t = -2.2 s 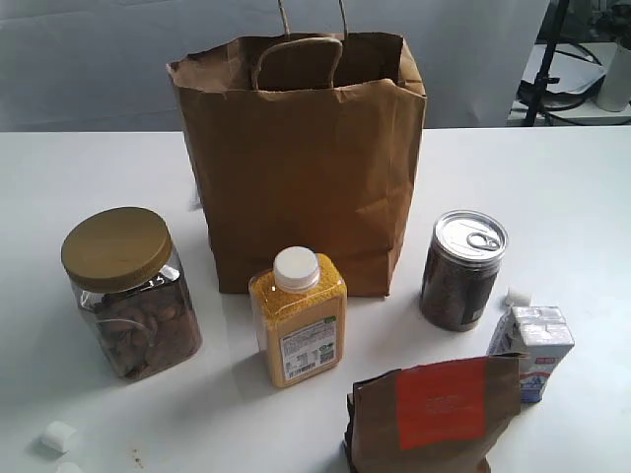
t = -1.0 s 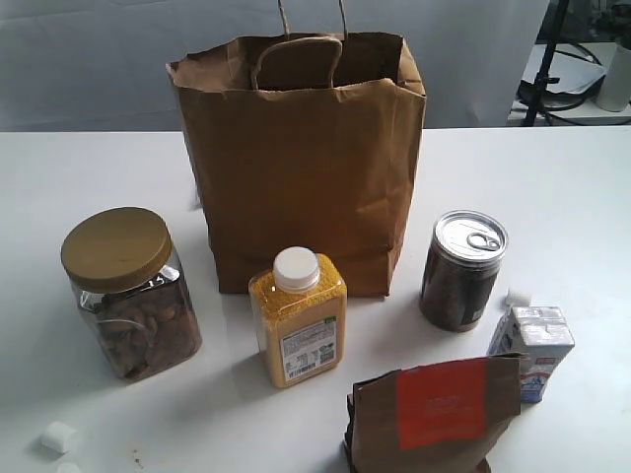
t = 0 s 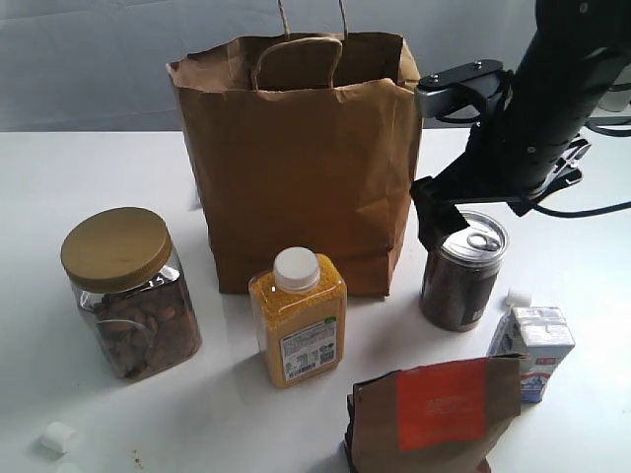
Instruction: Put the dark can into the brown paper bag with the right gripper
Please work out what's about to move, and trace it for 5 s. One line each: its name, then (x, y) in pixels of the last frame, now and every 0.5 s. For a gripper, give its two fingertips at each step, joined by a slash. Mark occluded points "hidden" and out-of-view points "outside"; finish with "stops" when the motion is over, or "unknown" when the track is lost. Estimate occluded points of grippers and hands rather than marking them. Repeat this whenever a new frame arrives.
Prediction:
dark can with silver pull-tab lid: (462, 271) (462, 271) (501, 197) (433, 79) (366, 20) (340, 54) (321, 67) hidden hidden hidden hidden
robot's right gripper: (426, 249)/(509, 213) (419, 267)/(490, 232) (450, 200)/(513, 174) outside outside (311, 11)/(370, 18) (293, 33)/(354, 45) outside/(353, 24) outside outside outside

